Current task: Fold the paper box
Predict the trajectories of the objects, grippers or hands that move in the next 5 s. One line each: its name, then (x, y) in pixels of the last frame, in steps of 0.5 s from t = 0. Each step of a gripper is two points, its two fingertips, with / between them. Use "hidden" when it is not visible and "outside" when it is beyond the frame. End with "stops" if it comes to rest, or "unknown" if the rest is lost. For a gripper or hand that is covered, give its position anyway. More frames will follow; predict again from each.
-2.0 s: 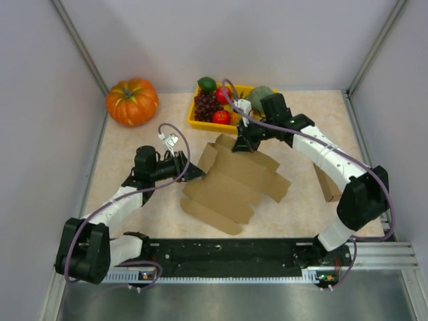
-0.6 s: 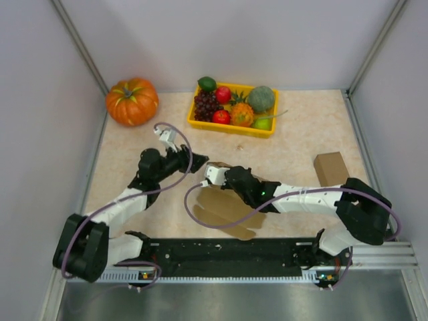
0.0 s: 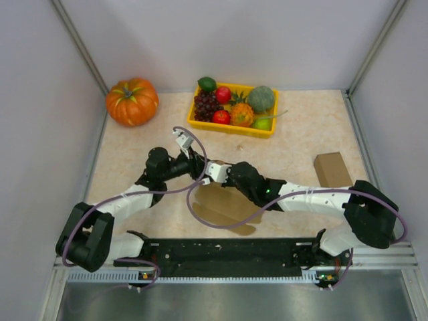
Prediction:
brown cardboard box blank: (229, 197) (229, 200) (230, 197) (228, 191) (227, 191) (229, 189) (233, 187) (237, 187) stops
robot's left gripper: (214, 162)/(218, 167) (216, 162)/(219, 165) (216, 163)/(216, 163) (210, 159)/(210, 159) (206, 159)/(206, 159) (204, 159)/(204, 159) (191, 162)/(204, 165) (181, 177)/(190, 177) (201, 178)/(209, 180) (210, 177)/(215, 180) (187, 176)/(197, 174)
robot's right gripper: (233, 165)/(233, 164) (233, 166)/(233, 166) (232, 168)/(235, 161) (249, 171)/(274, 167) (232, 164)/(235, 175) (232, 160)/(233, 165) (238, 166)/(238, 167) stops

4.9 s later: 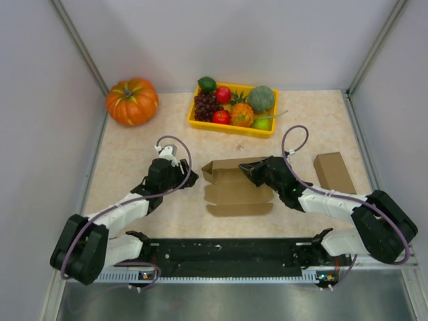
robot's left gripper: (186, 177)/(197, 176) (198, 172)/(203, 171) (204, 179)/(213, 181) (199, 175)/(208, 177) (193, 174)/(205, 178) (210, 169)/(216, 173) (210, 169)/(216, 172) (214, 164)/(214, 164) (211, 166)/(211, 166) (206, 178)/(221, 183) (197, 165)/(210, 162)

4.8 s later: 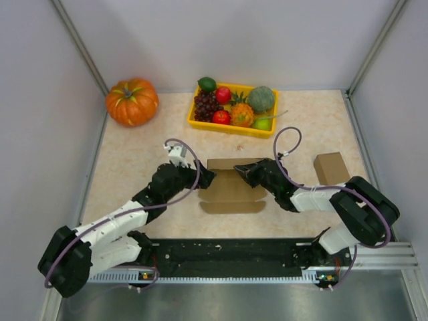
robot's left gripper: (200, 172)/(215, 173) (209, 168)/(215, 166) (208, 168)/(214, 167) (199, 168)/(211, 167) (201, 164)/(212, 164) (199, 179)/(211, 183) (200, 169)/(212, 173) (205, 165)/(205, 165) (205, 169)/(205, 169) stops
robot's right gripper: (235, 167)/(235, 167) (235, 167)/(235, 167) (235, 172)/(250, 176) (274, 163)/(286, 166) (253, 163)/(267, 164) (241, 150)/(256, 148) (226, 150)/(236, 146) (220, 162)/(228, 160) (214, 160)/(231, 161) (204, 158)/(216, 155) (205, 165)/(212, 164)

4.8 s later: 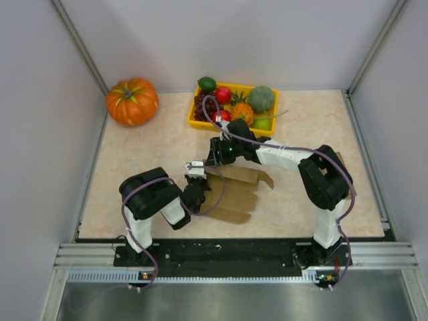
robot's left gripper: (205, 168)/(205, 168) (202, 173)/(211, 174) (202, 183)/(216, 187) (203, 161)/(212, 160) (192, 175)/(205, 177) (198, 180)/(209, 186) (207, 171)/(209, 171) (209, 171)/(209, 171) (206, 171)/(206, 171) (202, 173)/(202, 173) (201, 175)/(201, 175)
robot's right gripper: (205, 166)/(212, 165) (207, 163)/(213, 163) (207, 156)/(217, 155) (252, 163)/(267, 165) (250, 178)/(264, 182) (250, 175)/(263, 179) (253, 173)/(261, 178) (251, 174)/(261, 180) (244, 175)/(251, 179) (240, 168)/(247, 173) (261, 180)/(263, 180)

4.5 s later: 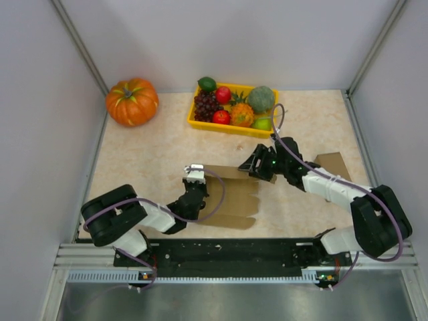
robot's right gripper: (239, 168)/(249, 173) (261, 185)/(264, 185) (255, 188)/(255, 188) (254, 178)/(267, 175) (259, 173)/(265, 167) (257, 176)/(257, 176) (249, 182)/(251, 183) (240, 191)/(250, 183) (236, 190)/(241, 182) (248, 181)/(249, 180) (252, 183)/(256, 180)

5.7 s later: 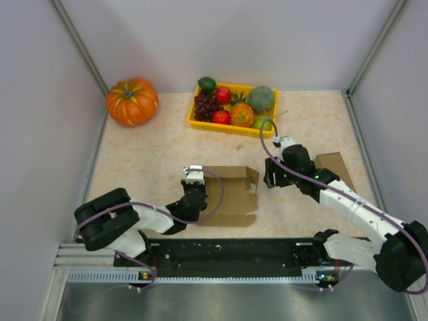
robot's right gripper: (264, 179)/(278, 176) (255, 179)/(262, 173) (246, 189)/(251, 181) (241, 181)/(248, 174) (237, 173)/(241, 171) (237, 167)/(240, 166) (236, 175)/(247, 171) (237, 178)/(252, 171) (241, 166)/(241, 166) (236, 175)/(252, 170) (243, 185)/(262, 177)

